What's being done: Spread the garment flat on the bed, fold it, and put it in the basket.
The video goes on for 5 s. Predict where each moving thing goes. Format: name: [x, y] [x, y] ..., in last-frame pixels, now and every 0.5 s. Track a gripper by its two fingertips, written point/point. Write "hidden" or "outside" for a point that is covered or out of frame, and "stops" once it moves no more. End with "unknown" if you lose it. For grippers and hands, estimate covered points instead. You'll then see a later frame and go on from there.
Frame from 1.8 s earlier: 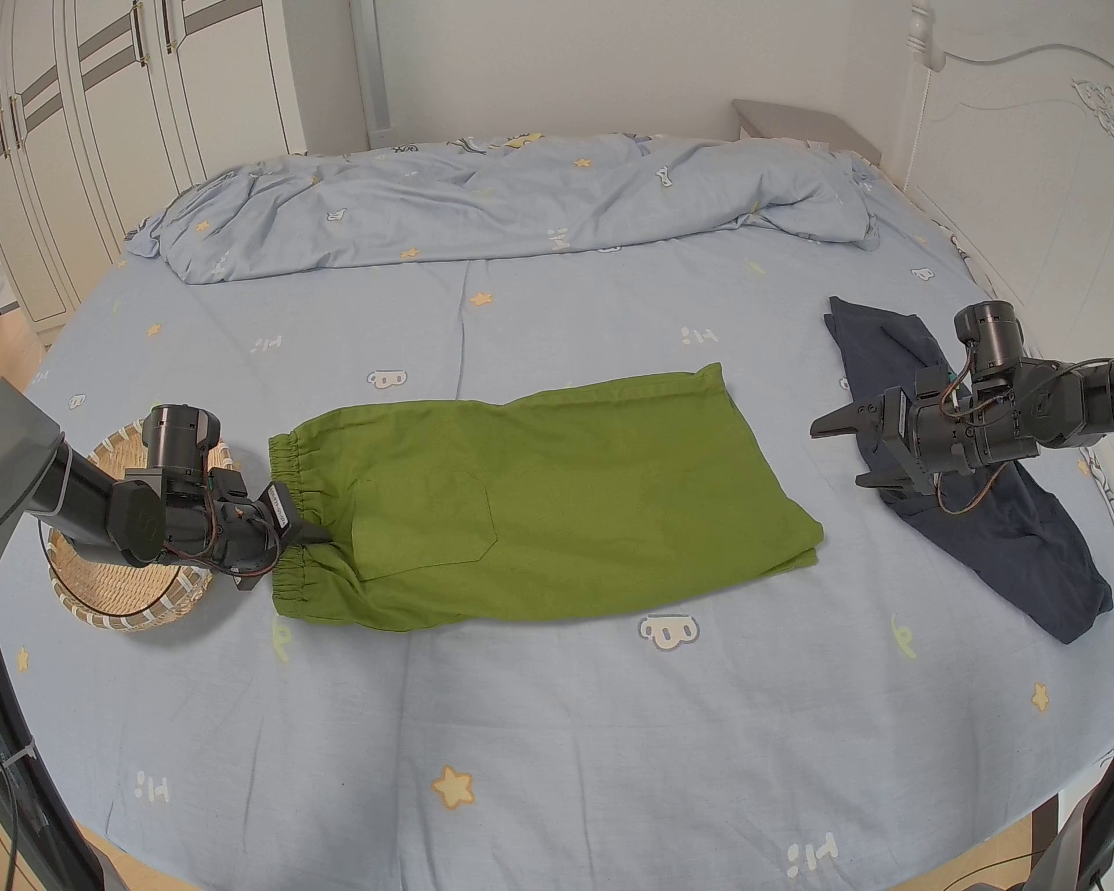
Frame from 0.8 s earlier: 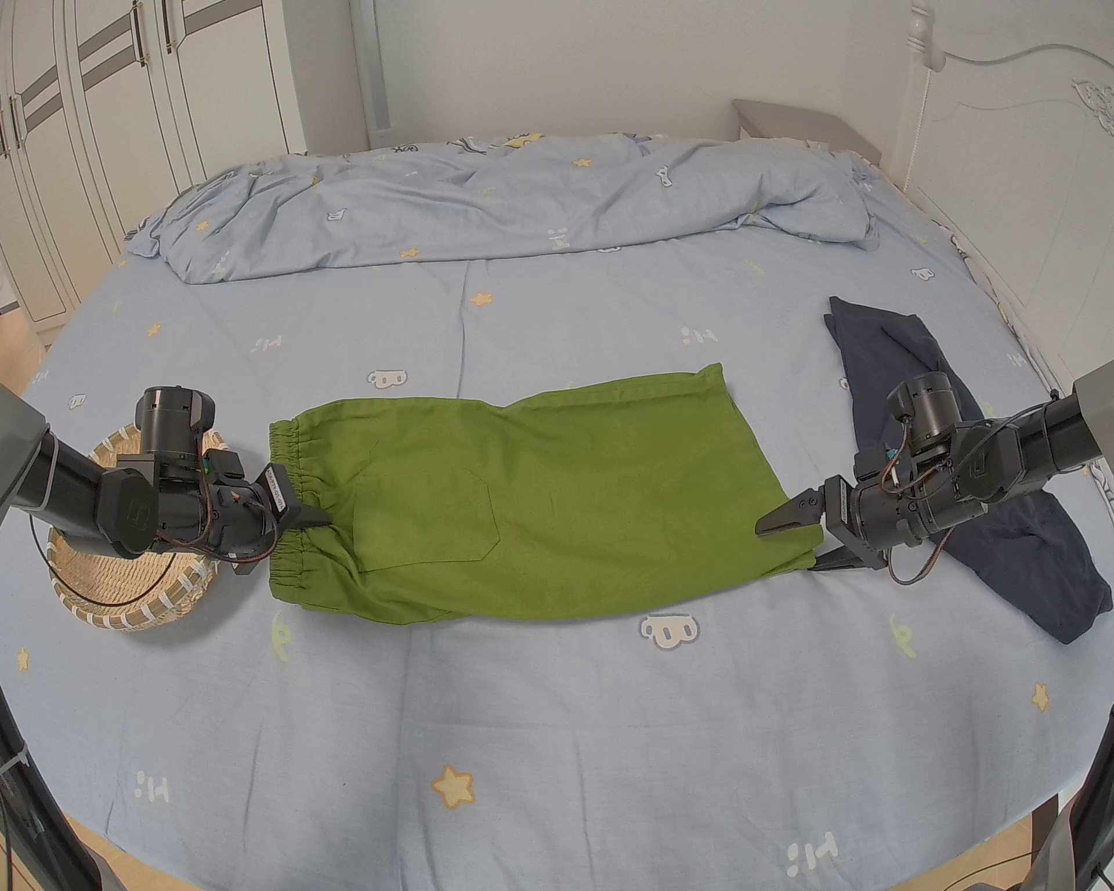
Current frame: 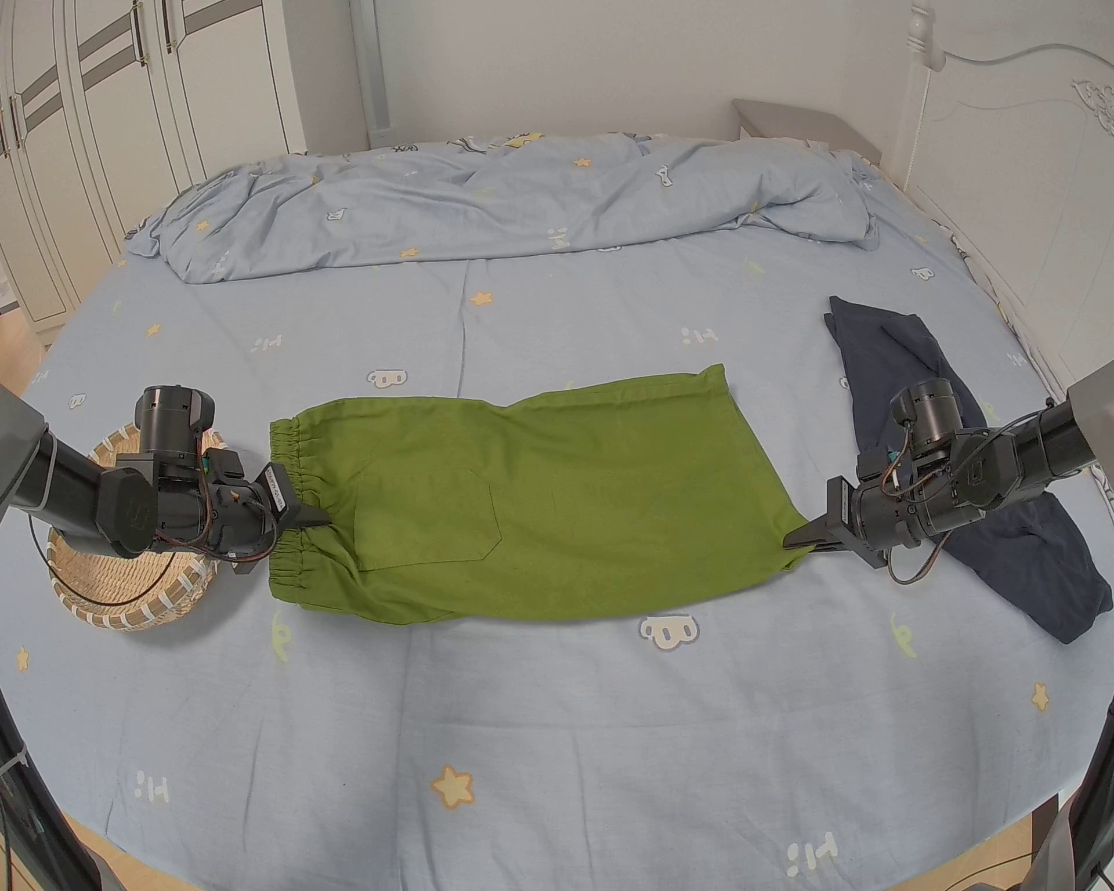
green shorts: [531, 499] [544, 559] [549, 613] [552, 665] [555, 717] [510, 700] [564, 697] [617, 694] [650, 700] [651, 718] [651, 720]
robot's left gripper: [319, 519]/[326, 511] [310, 539]/[318, 532] [313, 673]/[322, 669] [316, 699]/[326, 695] [282, 682]/[291, 679] [239, 627]/[249, 625] [374, 572]/[392, 574] [610, 582]/[634, 584] [673, 571]/[818, 559] [670, 556]/[802, 491] [431, 612]/[512, 557]
robot's right gripper: [787, 543]/[791, 546] [829, 592]/[834, 595] [873, 753]/[878, 754] [867, 777]/[911, 780] [864, 619]/[912, 643] [842, 588]/[896, 612] [844, 584]/[897, 608] [846, 584]/[899, 608] [847, 583]/[900, 607] [840, 593]/[894, 615] [802, 686]/[863, 695]

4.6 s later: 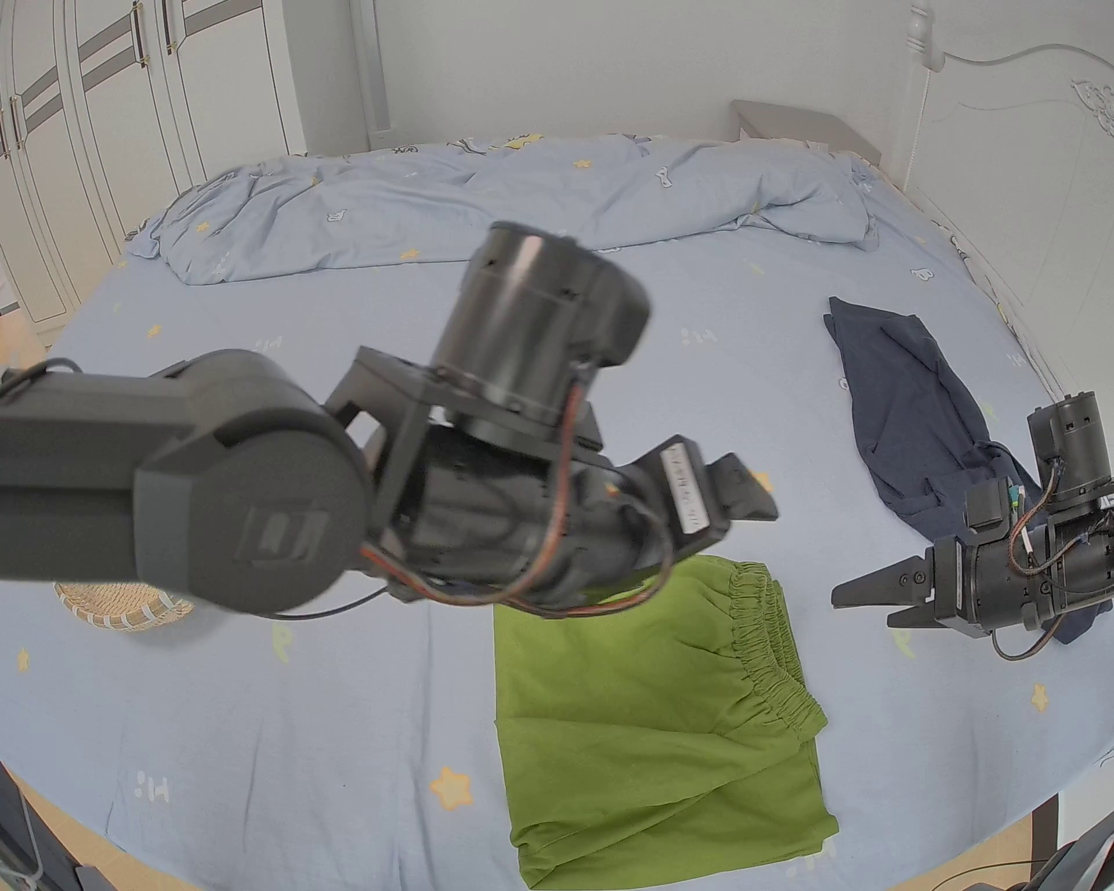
green shorts: [651, 720] [651, 720] [654, 721] [660, 723] [677, 727] [677, 727] [677, 727] [679, 726] [681, 725] [656, 708] [549, 646]
robot's left gripper: [640, 563]/[765, 496] [420, 616]/[499, 562] [406, 610]/[483, 554] [409, 621]/[487, 568] [469, 701]/[558, 665] [511, 710]/[596, 683] [521, 726]/[602, 704] [546, 717]/[625, 698] [588, 725]/[665, 710] [612, 699]/[621, 697] [493, 630]/[502, 628]
robot's right gripper: [836, 599]/[890, 619] [794, 706]/[856, 712] [766, 724]/[815, 727] [804, 750]/[812, 751] [826, 776]/[835, 776] [824, 779]/[832, 779] [816, 778]/[842, 778] [794, 778]/[859, 778] [797, 772]/[861, 773] [801, 730]/[864, 737] [820, 582]/[879, 607]

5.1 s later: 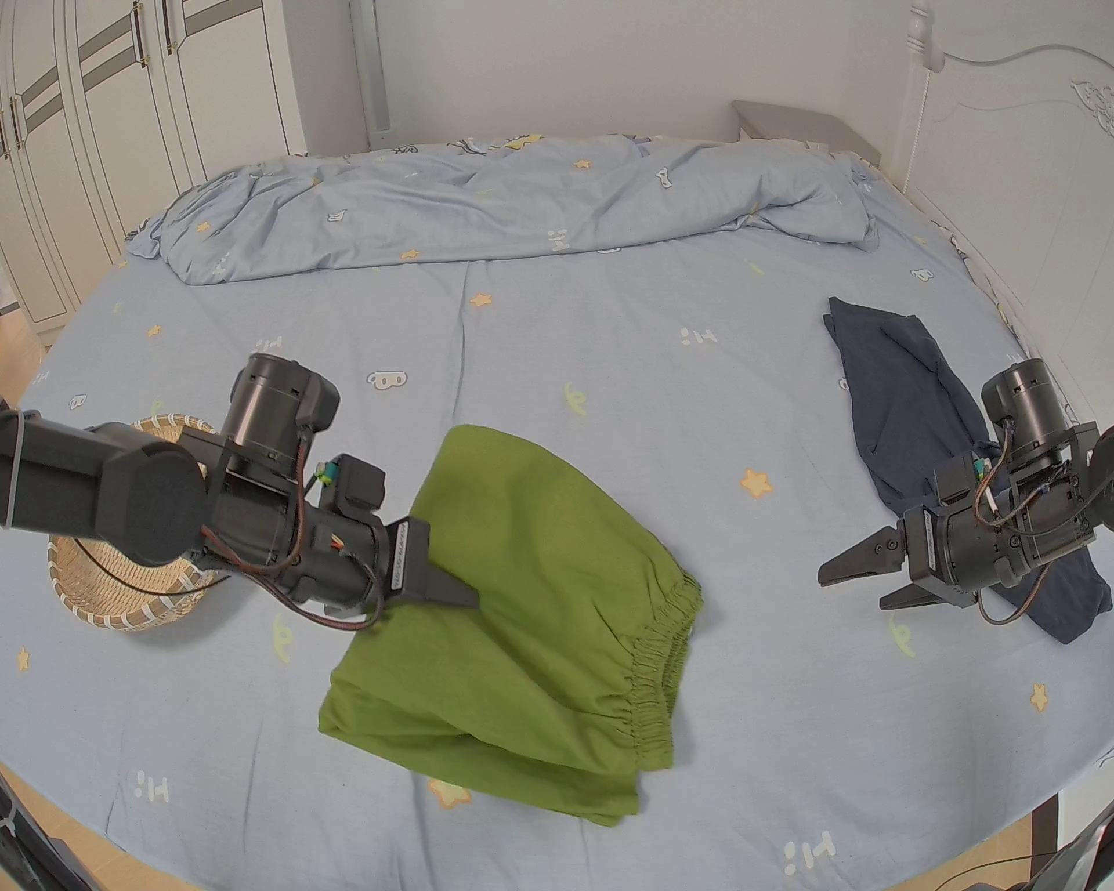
green shorts: [515, 626] [477, 588] [481, 584] [480, 583] [429, 548] [332, 483] [290, 473] [290, 505] [289, 531] stops
robot's left gripper: [468, 590]/[477, 589] [434, 547]/[442, 544] [433, 545]/[441, 543] [434, 552]/[442, 552] [418, 518]/[427, 521] [282, 384]/[290, 384] [240, 447]/[246, 446] [244, 557]/[260, 554] [192, 517]/[255, 504] [97, 516]/[159, 519] [85, 690]/[155, 757]
robot's right gripper: [823, 578]/[883, 602] [821, 584]/[881, 608] [818, 589]/[879, 611] [819, 589]/[880, 612] [820, 590]/[880, 613] [822, 587]/[882, 611] [825, 584]/[885, 608] [825, 582]/[885, 606] [827, 580]/[887, 604] [905, 633]/[955, 630] [1012, 761]/[1053, 719]

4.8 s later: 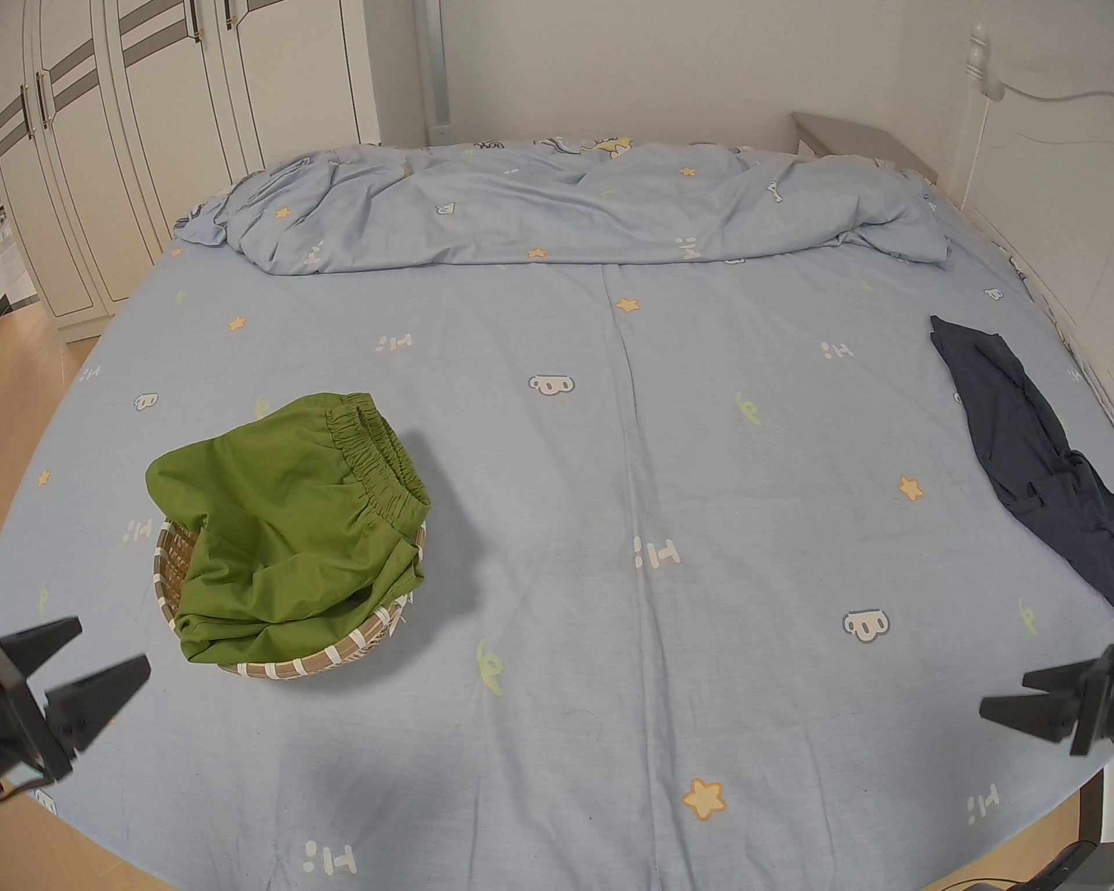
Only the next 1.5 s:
robot's left gripper: [76, 612]/[139, 648] [104, 768]/[184, 844] [51, 749]/[129, 790] [50, 748]/[128, 789]
robot's right gripper: [982, 704]/[1024, 677] [1022, 786]/[1072, 737] [1057, 719]/[1113, 698] [1027, 752]/[1089, 715]

